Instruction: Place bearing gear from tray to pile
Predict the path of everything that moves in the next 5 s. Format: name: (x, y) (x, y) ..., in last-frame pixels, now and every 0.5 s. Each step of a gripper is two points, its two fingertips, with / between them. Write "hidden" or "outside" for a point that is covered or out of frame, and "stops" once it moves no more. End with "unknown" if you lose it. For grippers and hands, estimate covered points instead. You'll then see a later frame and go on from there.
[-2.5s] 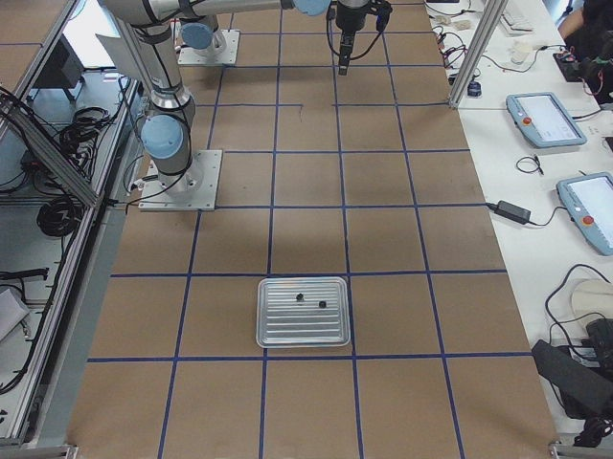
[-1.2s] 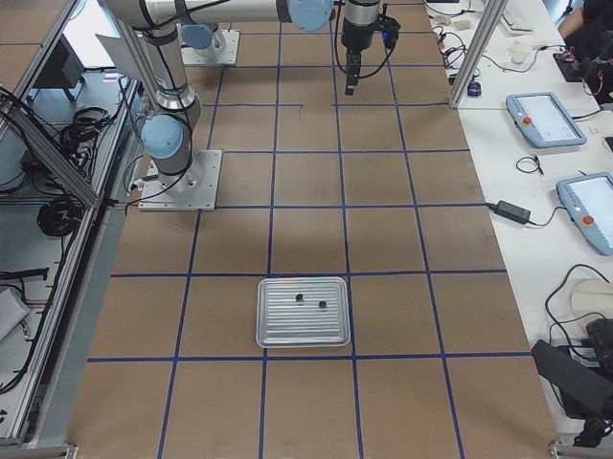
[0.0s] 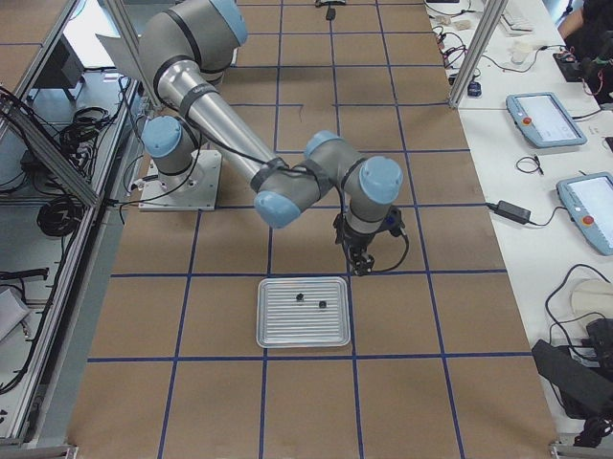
small black bearing gear: (323, 305) hidden hidden hidden hidden hidden hidden hidden (317, 128) (316, 82) (319, 62)
robot's right gripper: (340, 242)/(354, 271) (332, 286)/(343, 315) (327, 292)/(334, 320) (321, 294)/(328, 321) (320, 298)/(325, 318) (319, 306)/(321, 313) (321, 296)/(322, 304) (324, 213)/(324, 221) (318, 125)/(317, 131) (318, 77)/(316, 82) (320, 56)/(318, 61)

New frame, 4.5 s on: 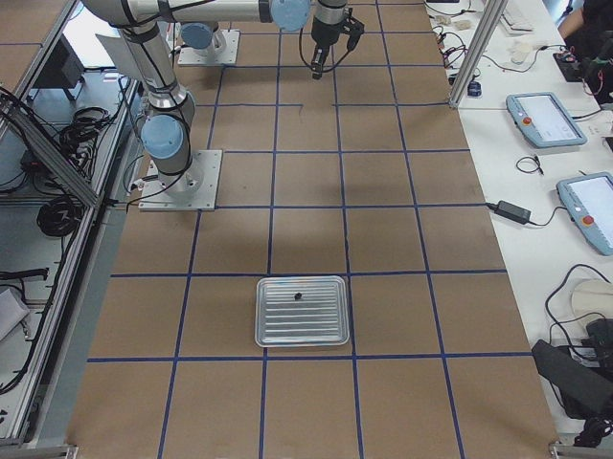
small black bearing gear: (316, 77) (320, 61) (334, 68) (349, 78) hidden hidden hidden (351, 71) (351, 71) (352, 65) (356, 37)
robot's left gripper: outside outside outside outside outside outside/(342, 3) (355, 27)/(356, 39) (359, 51)/(357, 63) (356, 61)/(356, 71) (355, 67)/(355, 71) (359, 43)/(359, 45)
robot's right gripper: (318, 74)/(316, 79) (321, 56)/(319, 60) (329, 52)/(326, 60) (350, 46)/(347, 63) (355, 81)/(361, 98) (343, 160)/(353, 183) (319, 243)/(332, 265) (304, 277)/(317, 295) (297, 284)/(310, 300) (295, 290)/(306, 302) (298, 295)/(301, 298)

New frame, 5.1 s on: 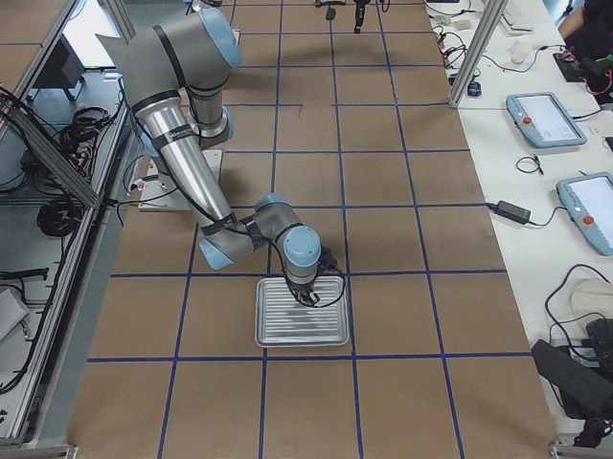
small black bearing gear: (298, 296) (301, 248) (305, 200) (307, 149) (309, 100) (311, 80) (313, 75) (309, 75) (306, 75) (302, 72) (301, 70)
robot's left gripper: (358, 31)/(358, 34) outside outside/(321, 1) (318, 5)/(319, 7) outside/(325, 2) outside outside (341, 8)/(346, 15) (338, 20)/(343, 28) (315, 38)/(321, 49) (303, 54)/(312, 64)
robot's right gripper: (298, 295)/(301, 298) (300, 277)/(302, 281) (306, 202)/(308, 206) (309, 135)/(310, 138) (310, 95)/(310, 98) (312, 75)/(312, 78) (316, 70)/(316, 73) (326, 61)/(324, 75) (334, 58)/(332, 78) (330, 60)/(327, 77) (328, 61)/(325, 78)

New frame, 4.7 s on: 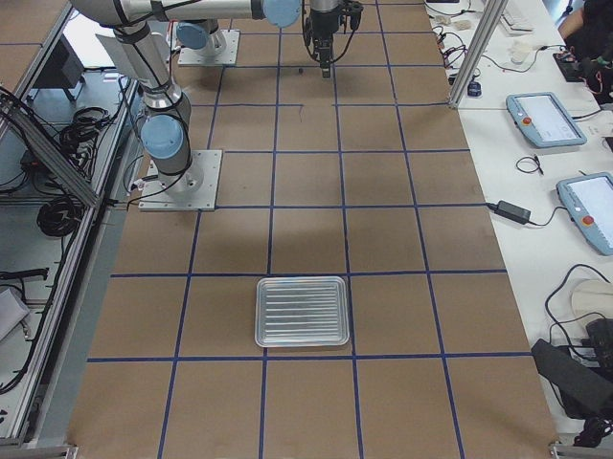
robot's left gripper: (308, 45)/(315, 56) (300, 55)/(310, 65) (296, 59)/(306, 67) (298, 62)/(306, 69) (303, 63)/(306, 65) (309, 21)/(310, 24) outside (314, 4)/(314, 7) (315, 9)/(315, 11) (316, 4)/(315, 9) outside

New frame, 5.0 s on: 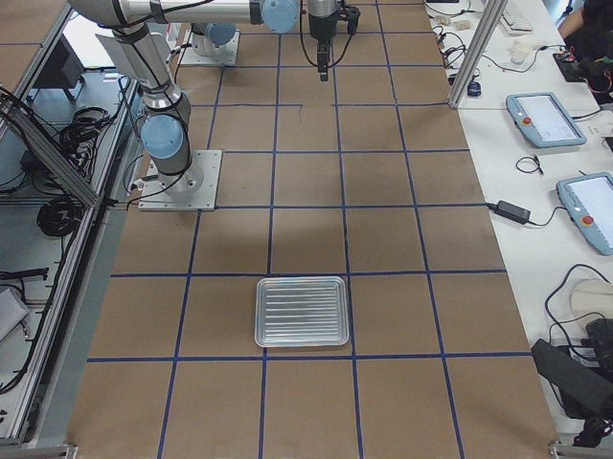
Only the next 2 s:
robot's left gripper: outside/(321, 1) outside outside outside outside

